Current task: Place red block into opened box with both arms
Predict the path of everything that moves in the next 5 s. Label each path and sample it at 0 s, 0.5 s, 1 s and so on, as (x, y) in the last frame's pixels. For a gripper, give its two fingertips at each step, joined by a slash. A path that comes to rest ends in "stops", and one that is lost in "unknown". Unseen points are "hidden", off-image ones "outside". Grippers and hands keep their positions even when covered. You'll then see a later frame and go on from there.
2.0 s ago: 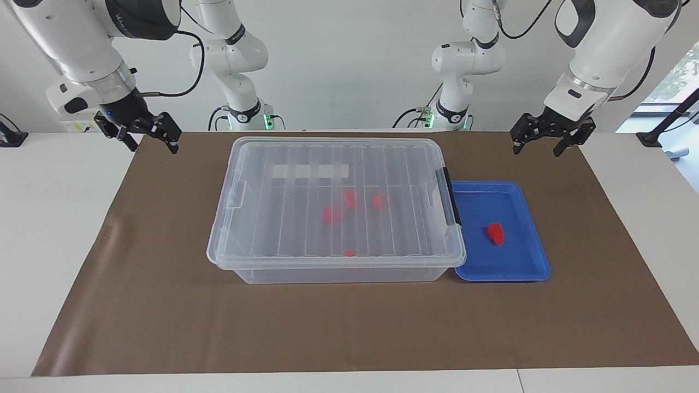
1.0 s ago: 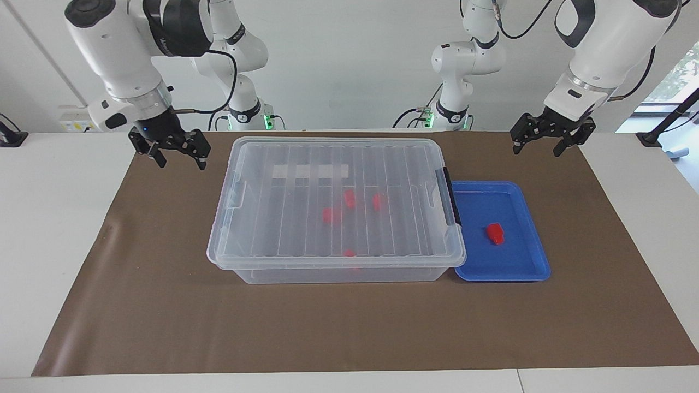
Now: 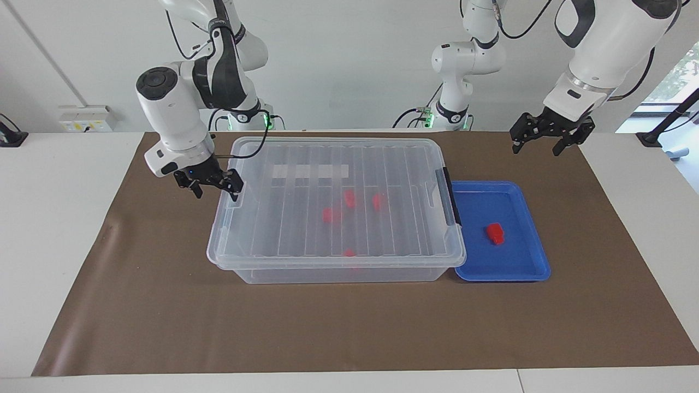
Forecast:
clear plastic lid: (336, 200) (325, 200) (298, 199) (269, 198) (255, 198) (246, 198) stops
red block: (495, 234) (495, 234) (495, 234) (495, 234) (495, 234) (496, 234) (502, 229) (489, 192) (431, 205) (400, 225) (396, 239)
robot's left gripper: (519, 150)/(557, 151) (520, 159)/(558, 160) (503, 193)/(537, 194) (486, 217)/(516, 217) (480, 226)/(508, 225) (485, 233)/(504, 232) (495, 231)/(505, 230) (485, 188)/(497, 187) (413, 197)/(425, 196) (393, 227)/(404, 226) (391, 240)/(402, 239)
robot's right gripper: (201, 196)/(234, 199) (185, 197)/(219, 198) (157, 198)/(192, 197) (128, 195)/(163, 194) (112, 193)/(148, 190) (102, 192)/(138, 189) (99, 191)/(134, 189) (110, 182)/(148, 178) (142, 156)/(181, 156) stops

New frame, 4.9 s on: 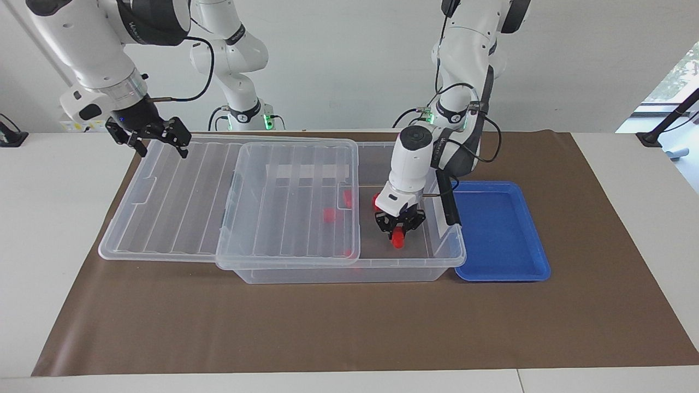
clear plastic lid: (241, 198) (241, 198) (241, 198) (241, 198) (241, 198) (241, 198) (256, 199) (285, 200) (314, 200) (326, 200) (330, 200)
robot's left gripper: (391, 238)/(402, 237) (388, 241)/(402, 239) (386, 232)/(416, 228) (414, 199)/(447, 194) (462, 190)/(497, 189) (504, 171)/(541, 172) (519, 154)/(557, 157) (516, 151)/(553, 154) stops
robot's right gripper: (146, 154)/(184, 155) (146, 153)/(184, 154) (134, 163)/(161, 161) (116, 173)/(116, 173) (109, 190)/(109, 190) (117, 193)/(117, 193) (137, 198)/(138, 198) (165, 203)/(166, 203) (198, 204)/(198, 204) (210, 203)/(211, 203) (212, 203)/(212, 203)

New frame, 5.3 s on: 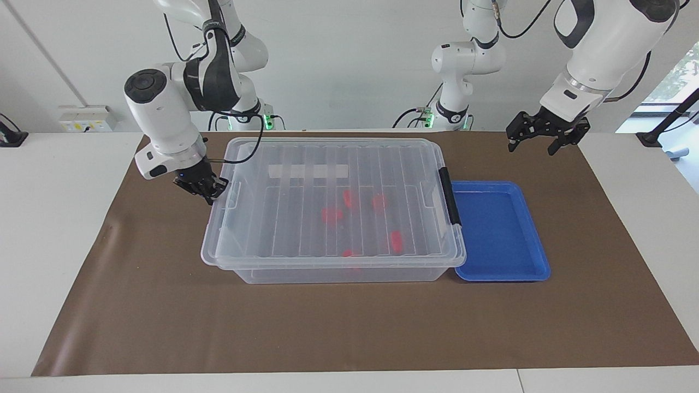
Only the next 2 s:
robot's right gripper: (212, 203)/(213, 203) (215, 202)/(216, 202) (207, 199)/(209, 199) (168, 173)/(191, 176) (152, 149)/(188, 154)

